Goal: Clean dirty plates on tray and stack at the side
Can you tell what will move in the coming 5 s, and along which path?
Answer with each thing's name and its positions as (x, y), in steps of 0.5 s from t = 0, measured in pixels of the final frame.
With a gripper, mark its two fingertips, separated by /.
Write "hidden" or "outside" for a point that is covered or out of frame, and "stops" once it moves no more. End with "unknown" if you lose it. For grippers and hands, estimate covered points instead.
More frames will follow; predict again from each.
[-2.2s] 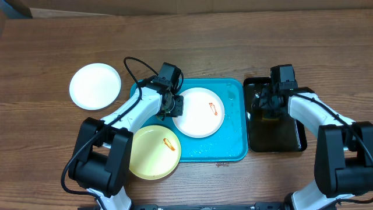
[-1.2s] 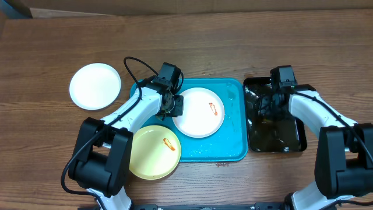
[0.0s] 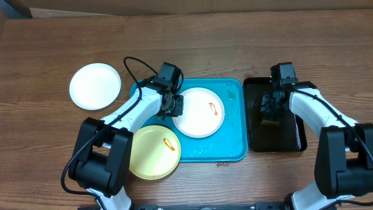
green and yellow sponge: (270, 111) (270, 111) (271, 113) (273, 112) (272, 108) (266, 104) (244, 100) (215, 101) (215, 104) stops
robot's right gripper: (269, 108)/(275, 109) (267, 108)/(277, 110) (272, 112)/(272, 112) (274, 110)/(274, 110) (273, 105)/(273, 106) (271, 105)/(271, 105) (245, 90)/(245, 90) (219, 96)/(219, 96) (219, 98)/(219, 98) (217, 102)/(217, 102) (211, 109)/(211, 109)

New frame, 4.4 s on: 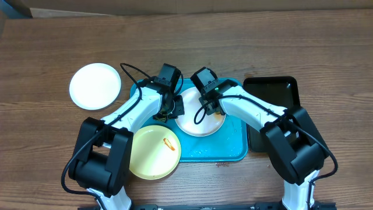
pale pink plate: (200, 111) (200, 111) (200, 111) (200, 111) (200, 111) (200, 112) (200, 112) (200, 112) (227, 105) (254, 99) (282, 94)
green and yellow sponge: (214, 107) (214, 106) (213, 106) (231, 100) (266, 102) (269, 107) (269, 107) (269, 107) hidden hidden hidden
robot's left gripper: (174, 114)/(174, 114) (174, 114)/(174, 114) (174, 115)/(174, 114) (174, 115)/(175, 114) (174, 115)/(175, 114) (173, 115)/(176, 114) (172, 113)/(177, 112) (175, 114)/(175, 114) (177, 88)/(178, 88) (218, 75)/(218, 75) (264, 89)/(264, 89)
robot's right gripper: (218, 101)/(218, 101) (212, 108)/(212, 108) (208, 111)/(208, 111) (232, 98)/(232, 98) (267, 101)/(267, 101) (264, 106)/(277, 108) (284, 81)/(302, 89) (297, 80)/(321, 96) (315, 68)/(334, 89) (328, 72)/(345, 94) (328, 72)/(345, 94)

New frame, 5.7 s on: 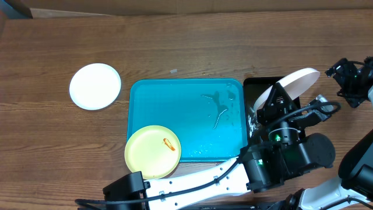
pale pink plate: (287, 89) (258, 98) (186, 83) (88, 75) (86, 86) (93, 87) stops
yellow plate: (153, 152) (153, 152) (153, 152) (153, 152) (153, 152) (153, 152) (153, 152) (153, 152) (153, 152) (155, 147) (159, 134)
robot's left gripper: (277, 84)/(277, 84) (247, 92)/(247, 92) (158, 74)/(158, 74) (60, 92)/(60, 91) (65, 97)/(65, 96) (79, 112)/(93, 90) (118, 113)/(118, 113) (139, 124)/(139, 124) (132, 166)/(142, 159) (130, 182)/(138, 175) (135, 180)/(138, 177)

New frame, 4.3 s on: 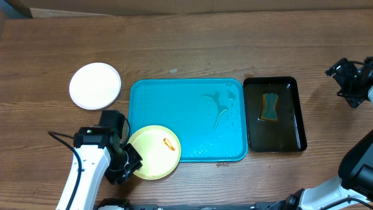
yellow plate: (153, 152) (157, 139) (162, 126) (167, 113) (182, 114) (182, 115) (185, 115) (188, 114) stops
robot's left gripper: (130, 176)/(138, 169) (133, 182)/(139, 175) (141, 168)/(141, 168) (147, 130)/(147, 130) (152, 126)/(161, 122) (150, 119)/(159, 116) (156, 116)/(160, 115) (164, 119)/(168, 117) (164, 119)/(166, 118) stops
robot's right gripper: (328, 72)/(345, 94) (328, 72)/(345, 94) (328, 72)/(345, 94) (328, 72)/(345, 94) (328, 72)/(345, 94) (328, 72)/(345, 94) (328, 72)/(345, 94) (328, 72)/(345, 94) (328, 72)/(345, 94) (328, 72)/(345, 94) (314, 74)/(329, 92)

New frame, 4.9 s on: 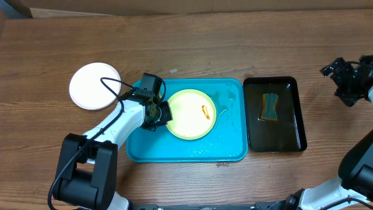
robot's right gripper: (321, 71)/(337, 92) (282, 94)/(296, 104) (261, 111)/(277, 114) (266, 118)/(276, 119) (264, 106)/(279, 109) (263, 100)/(279, 103) (269, 98)/(272, 98) (263, 104)/(280, 106) (265, 109)/(278, 111) stops

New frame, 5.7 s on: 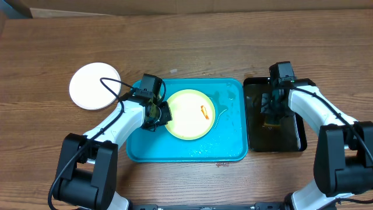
green and yellow sponge: (272, 113) (271, 113) (273, 110) (275, 107) (275, 106) (275, 105) (275, 103) (274, 102) (271, 101) (260, 101) (223, 99)
robot's left gripper: (163, 120)/(165, 119) (163, 120)/(165, 119) (163, 118)/(166, 118) (163, 117)/(167, 116) (165, 116)/(165, 116) (166, 116)/(166, 116) (167, 120)/(167, 120) (168, 124)/(169, 124) stops
robot's right gripper: (268, 110)/(276, 111) (270, 110)/(271, 111) (270, 110)/(270, 110) (276, 102)/(276, 102) (276, 102)/(276, 102) (275, 100)/(275, 100) (279, 99)/(279, 99) (278, 96)/(278, 96) (274, 98)/(274, 98) (268, 96)/(268, 96) (215, 96)/(216, 96)

